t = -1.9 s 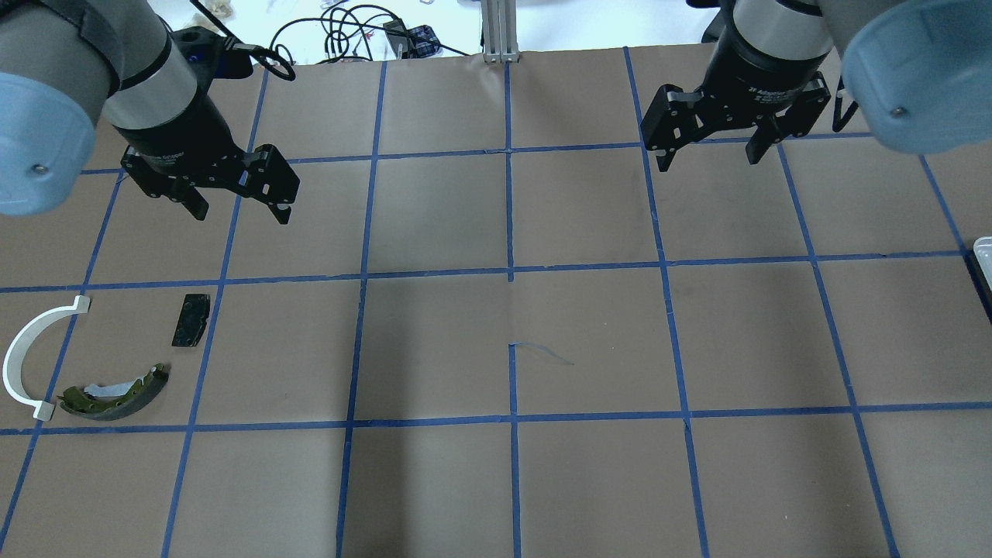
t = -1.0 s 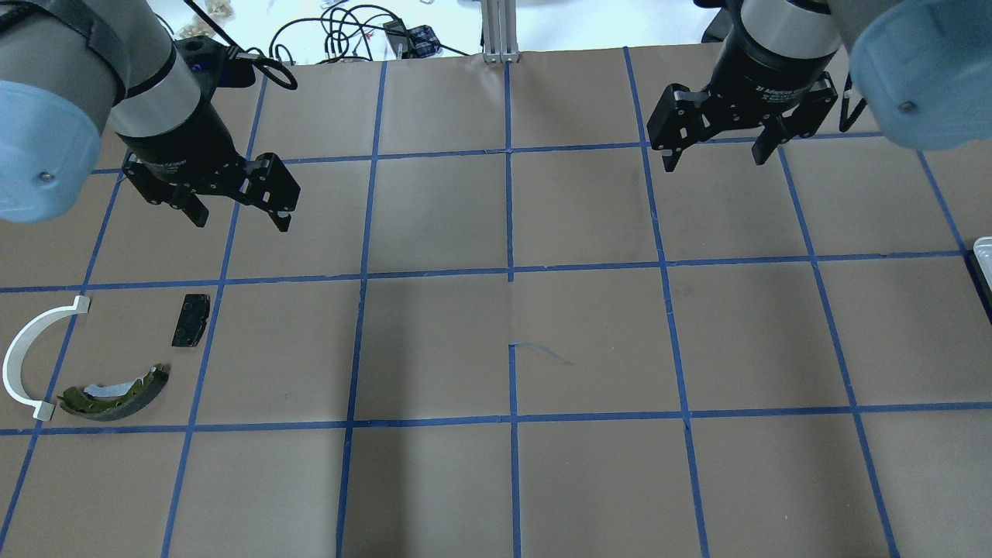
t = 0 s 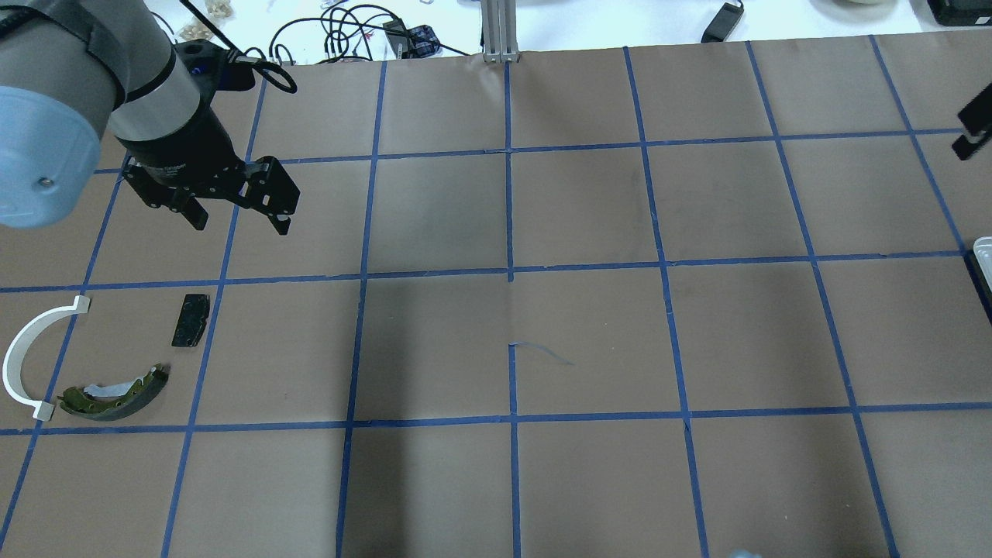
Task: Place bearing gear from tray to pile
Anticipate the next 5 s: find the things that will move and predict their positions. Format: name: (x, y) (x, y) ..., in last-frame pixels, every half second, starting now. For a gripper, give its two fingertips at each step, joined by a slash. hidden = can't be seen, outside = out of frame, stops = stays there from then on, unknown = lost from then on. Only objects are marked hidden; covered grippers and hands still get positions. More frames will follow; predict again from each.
small black bearing gear: hidden hidden hidden hidden hidden hidden hidden hidden (904, 206) (703, 220) (573, 254)
robot's right gripper: (967, 147)/outside outside outside outside outside outside outside outside (950, 208)/(961, 206) (707, 213)/(717, 211) (509, 279)/(518, 280)

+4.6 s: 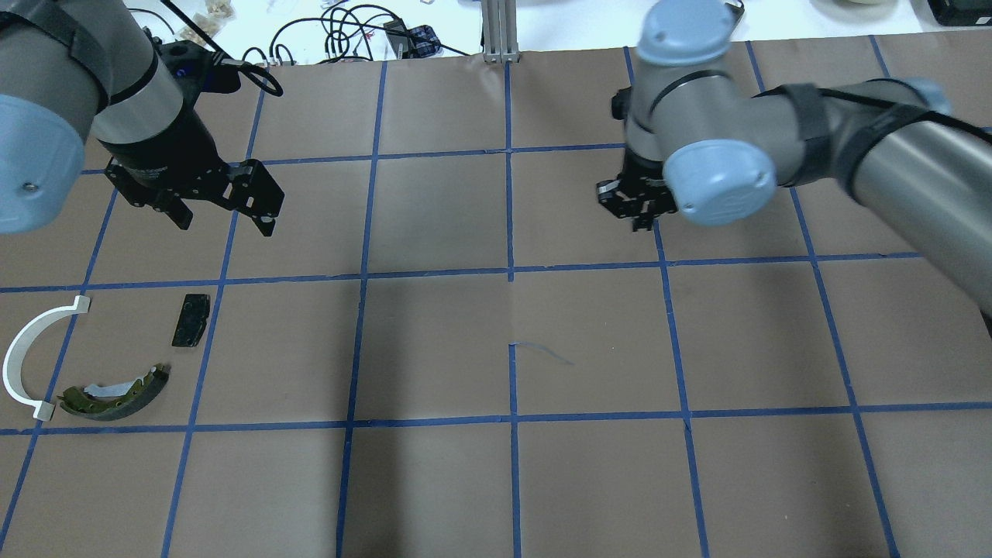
small black bearing gear: (642, 225) (549, 264) (464, 299) (456, 302) (456, 302) (456, 302) (456, 302) (456, 302) (456, 302) (455, 302) (444, 296)
robot's left gripper: (195, 225)/(271, 231) (205, 216)/(279, 219) (205, 216)/(279, 219) (213, 216)/(286, 218) (297, 211)/(364, 208) (386, 230)/(446, 228) (414, 262)/(471, 262) (418, 288)/(471, 289) (425, 301)/(473, 301) (432, 305)/(470, 305) (443, 305)/(458, 306)
robot's right gripper: (645, 228)/(655, 226) (489, 292)/(498, 293) (477, 285)/(500, 288) (626, 208)/(687, 203) (852, 202)/(907, 182) outside outside outside outside outside outside

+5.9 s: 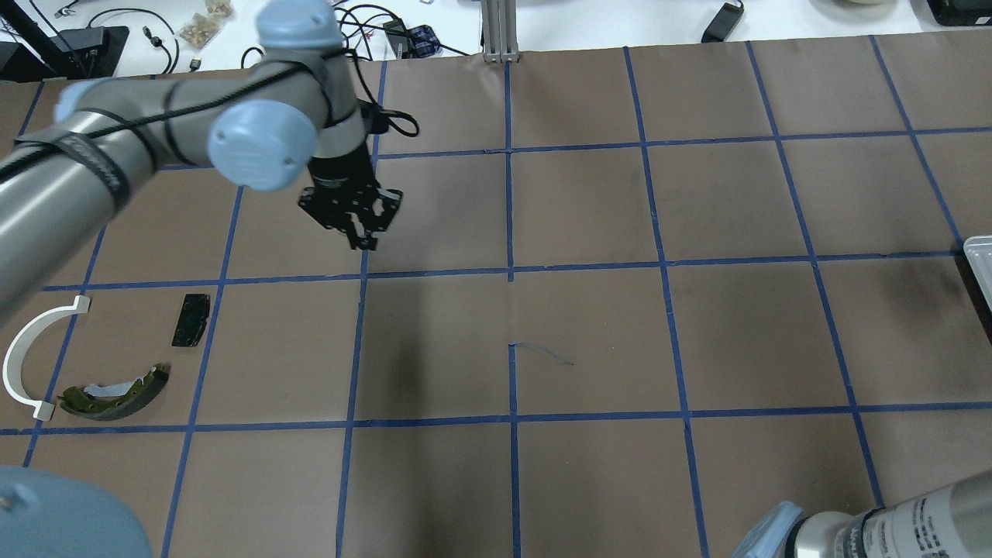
small black bearing gear: (366, 243) (178, 243) (130, 279) (139, 307) (141, 320) (144, 329) stops
small black bearing gear: hidden (860, 223) (693, 217) hidden hidden (467, 291) stops
robot's left gripper: (328, 239)/(343, 240) (165, 243)/(180, 243) (123, 281)/(136, 282) (131, 311)/(144, 311) (139, 331)/(152, 332) (131, 330)/(145, 332) (101, 292)/(150, 298) (181, 237)/(238, 242) (318, 231)/(379, 234) (386, 249)/(446, 249) (419, 268)/(476, 266)
robot's right gripper: outside (881, 223)/(891, 212) (685, 226)/(698, 220) (529, 280)/(543, 277) (469, 293)/(484, 291) (537, 207)/(593, 203) (645, 135)/(715, 128) (667, 140)/(749, 133) (669, 188)/(749, 181) (676, 191)/(754, 183) (670, 209)/(746, 203)

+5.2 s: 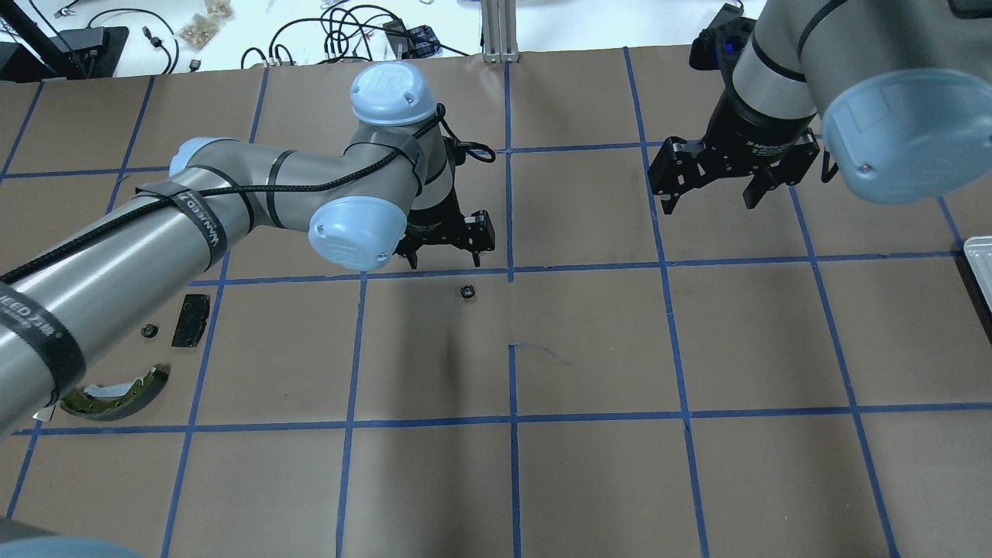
small black bearing gear: (467, 291) (467, 291) (467, 291) (465, 290) (441, 279) (343, 243) (237, 250) (97, 289) (112, 311) (123, 323) (128, 328)
robot's left gripper: (425, 274)/(481, 271) (437, 286)/(483, 283) (442, 294)/(486, 292) (454, 298)/(477, 298) (446, 287)/(460, 287) (327, 246)/(341, 247) (156, 256)/(170, 258) (88, 294)/(101, 295) (105, 316)/(118, 317) (120, 329)/(132, 330) (121, 332)/(133, 333)
robot's right gripper: (669, 207)/(744, 202) (673, 195)/(750, 189) (678, 185)/(756, 179) stops

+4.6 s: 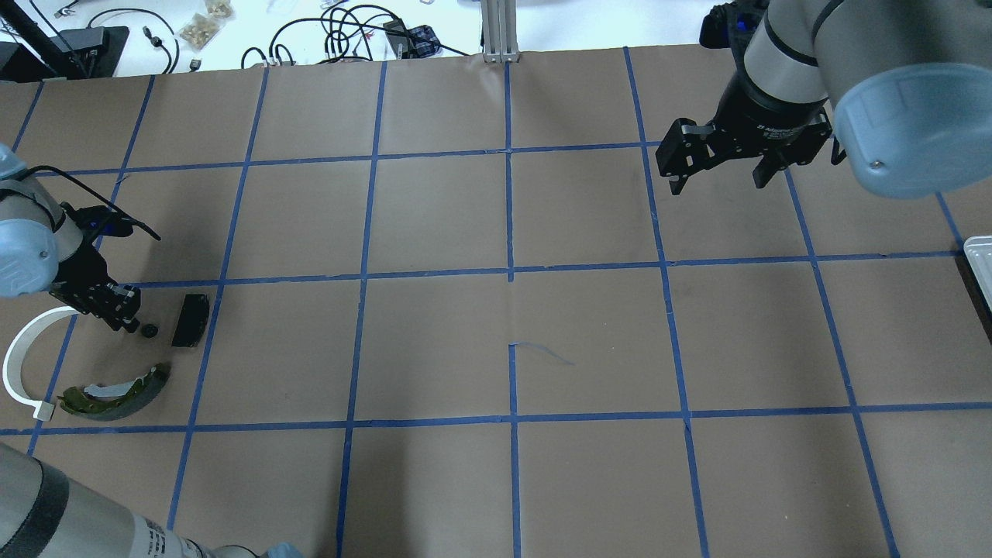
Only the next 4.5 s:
robot's left gripper: (121, 331)/(133, 332) (121, 332)/(133, 334) (110, 332)/(134, 335) (58, 292)/(108, 298) (37, 221)/(92, 232) (108, 180)/(173, 187) (220, 171)/(291, 181) (265, 204)/(336, 216) (245, 205)/(315, 216) (235, 214)/(305, 224)

